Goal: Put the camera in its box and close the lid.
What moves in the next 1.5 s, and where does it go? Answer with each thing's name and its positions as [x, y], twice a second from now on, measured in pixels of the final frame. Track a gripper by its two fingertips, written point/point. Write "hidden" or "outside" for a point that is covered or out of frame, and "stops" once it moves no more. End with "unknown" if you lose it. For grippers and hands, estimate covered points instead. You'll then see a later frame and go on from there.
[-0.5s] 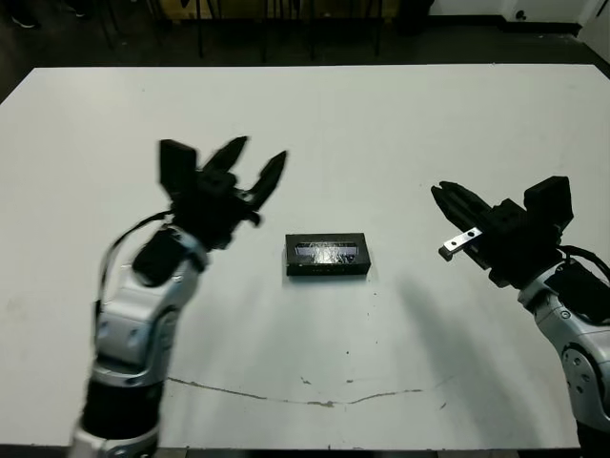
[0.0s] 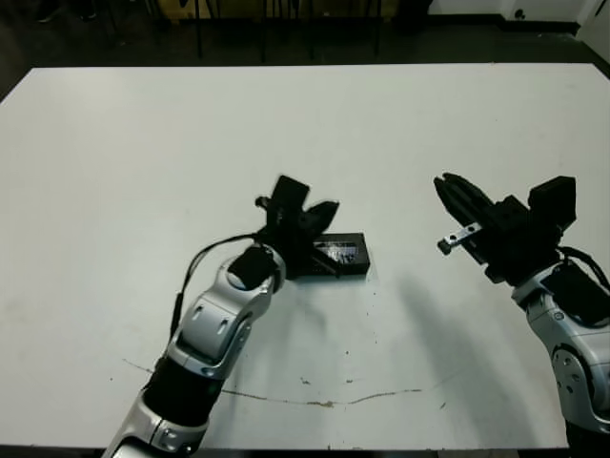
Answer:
left gripper: [333, 201]/[339, 203] [339, 229]/[344, 233] [263, 187]/[268, 190] [186, 146]/[193, 148]

